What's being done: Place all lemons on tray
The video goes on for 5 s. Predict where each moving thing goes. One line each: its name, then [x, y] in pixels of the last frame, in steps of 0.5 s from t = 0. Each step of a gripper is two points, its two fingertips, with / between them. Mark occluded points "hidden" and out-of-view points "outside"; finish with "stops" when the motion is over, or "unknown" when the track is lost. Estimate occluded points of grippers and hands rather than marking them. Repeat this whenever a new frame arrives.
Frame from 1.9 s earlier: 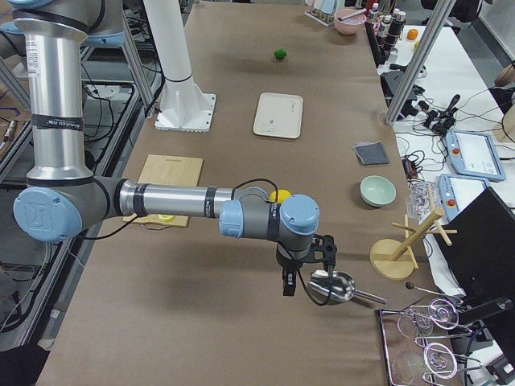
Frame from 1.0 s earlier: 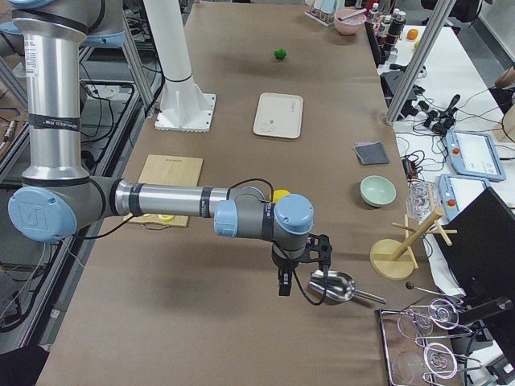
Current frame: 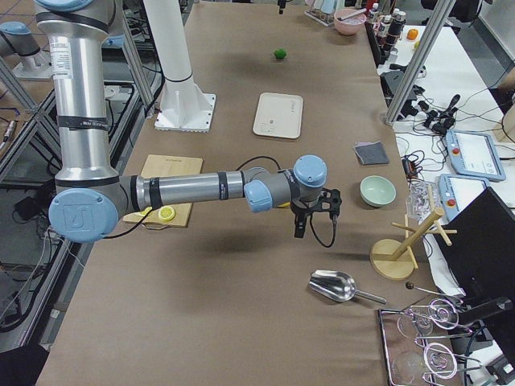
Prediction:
yellow lemon: [281, 199] [281, 199] [281, 199] [281, 199] [281, 199] [281, 199] [282, 197] [288, 191] [295, 172] [302, 142] [295, 132]
green lime: [280, 54] [280, 54] [280, 54] [280, 54] [280, 54] [280, 54] [280, 53] [286, 48] [293, 44] [302, 39] hidden
right gripper: [299, 237]/[299, 227] [289, 218]/[290, 208] [281, 201]/[281, 191] [278, 206]/[279, 196] [279, 208]/[280, 198] [283, 208]/[282, 197] [284, 206]/[284, 196] [290, 199]/[290, 189] [296, 180]/[297, 170] [303, 149]/[304, 140] [296, 139]/[297, 130]
left gripper: [281, 14]/[279, 6] [285, 31]/[282, 23] [289, 47]/[285, 39] [285, 55]/[281, 48] [281, 58]/[278, 51] [278, 58]/[277, 51] [278, 58]/[278, 51] [283, 52]/[284, 46] [290, 47]/[292, 41] [298, 43]/[302, 38] [293, 51]/[298, 46]

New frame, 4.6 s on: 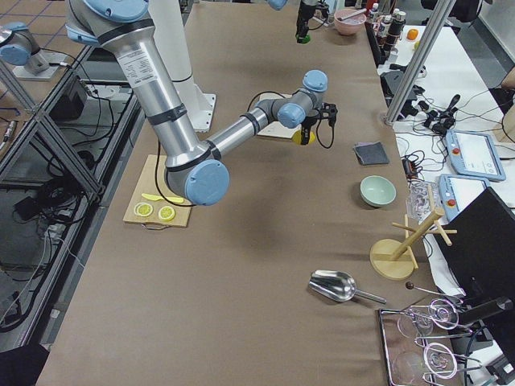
yellow lemon: [303, 138] [293, 131] [283, 124] [275, 118] stops
green lime: [303, 39] hidden hidden hidden hidden [278, 88] [278, 94] [278, 99] [278, 105] stops
right gripper: [304, 145]/[305, 136] [294, 137]/[295, 129] [284, 130]/[285, 122] [280, 127]/[281, 119] [293, 138]/[294, 130] [306, 150]/[307, 140] [306, 185]/[306, 174] [305, 220]/[306, 208] [305, 254]/[306, 242] [293, 268]/[294, 256] [282, 280]/[282, 268]
left gripper: [299, 43]/[303, 37] [292, 52]/[297, 48] [285, 62]/[291, 58] [279, 72]/[285, 69] [276, 81]/[284, 80] [273, 89]/[282, 91] [278, 84]/[282, 82] [282, 79]/[281, 73] [287, 74]/[281, 64] [286, 53]/[284, 43] [285, 31]/[286, 22]

